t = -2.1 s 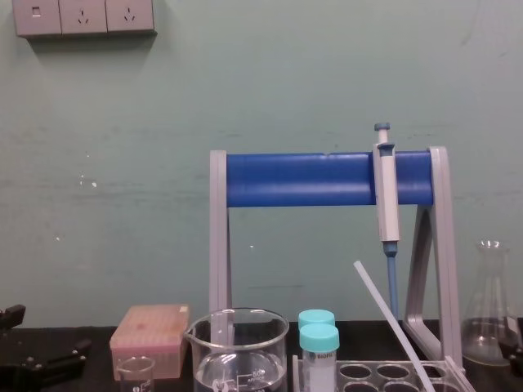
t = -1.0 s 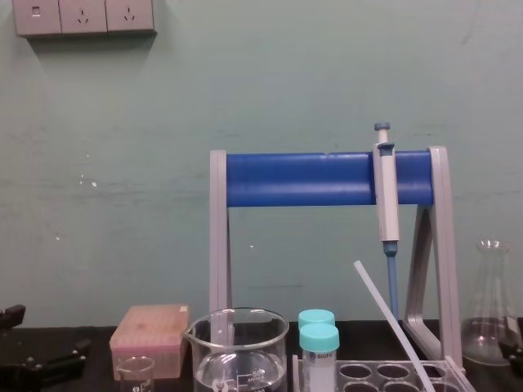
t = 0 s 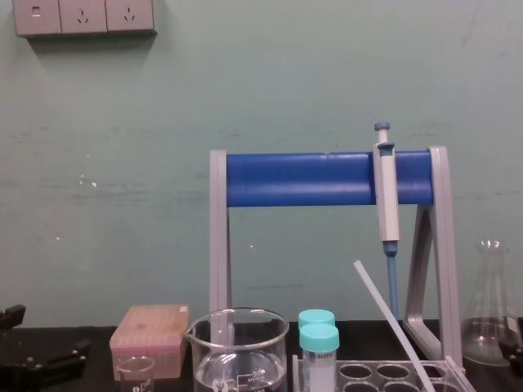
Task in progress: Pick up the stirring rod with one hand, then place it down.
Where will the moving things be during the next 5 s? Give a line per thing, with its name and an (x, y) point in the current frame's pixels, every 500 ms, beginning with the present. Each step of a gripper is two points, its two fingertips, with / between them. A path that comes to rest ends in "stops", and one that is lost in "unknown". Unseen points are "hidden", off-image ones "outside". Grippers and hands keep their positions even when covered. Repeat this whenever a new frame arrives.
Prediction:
white stirring rod: (407, 351) (407, 351) (407, 351) (407, 351) (407, 351) (407, 351) (407, 351) (407, 351) (407, 351) (406, 343) (402, 272)
right black gripper: (502, 345)/(521, 310) outside (434, 255)/(488, 216) (386, 268)/(436, 230) (350, 293)/(397, 263) (347, 305)/(392, 283) (348, 310)/(390, 290) (352, 311)/(387, 295) (361, 307)/(383, 298) (368, 295)/(380, 290) (369, 216)/(382, 211)

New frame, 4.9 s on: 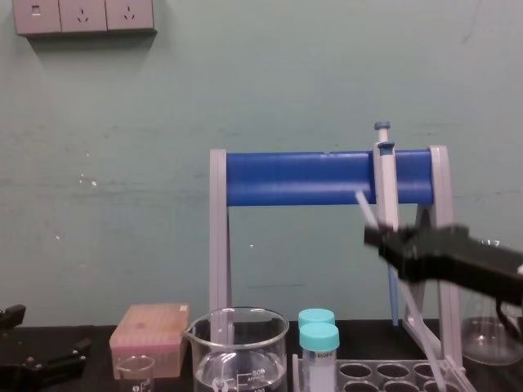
white stirring rod: (402, 292) (403, 193) (419, 231) (419, 238) stops
right black gripper: (366, 235)/(379, 230) (380, 138)/(395, 131) (400, 171)/(417, 167) (400, 178)/(416, 174) stops

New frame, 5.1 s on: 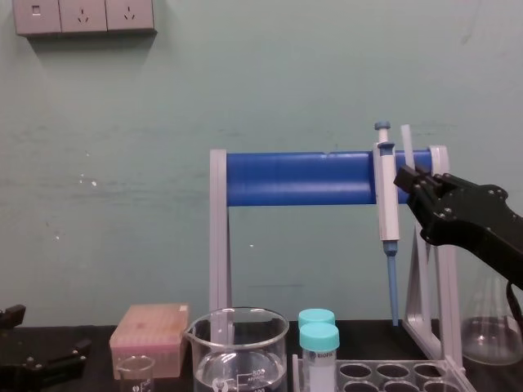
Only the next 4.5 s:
white stirring rod: (418, 237) (421, 250) (425, 269) (423, 291) (420, 312) (418, 330) (413, 339) (407, 350) stops
right black gripper: (398, 176)/(414, 172) (398, 189)/(415, 185) (400, 208)/(417, 203) (396, 232)/(412, 226) (393, 255)/(408, 249) (391, 274)/(404, 268) (385, 274)/(403, 265) (372, 277)/(408, 260) (396, 275)/(445, 257) (442, 268)/(501, 253)

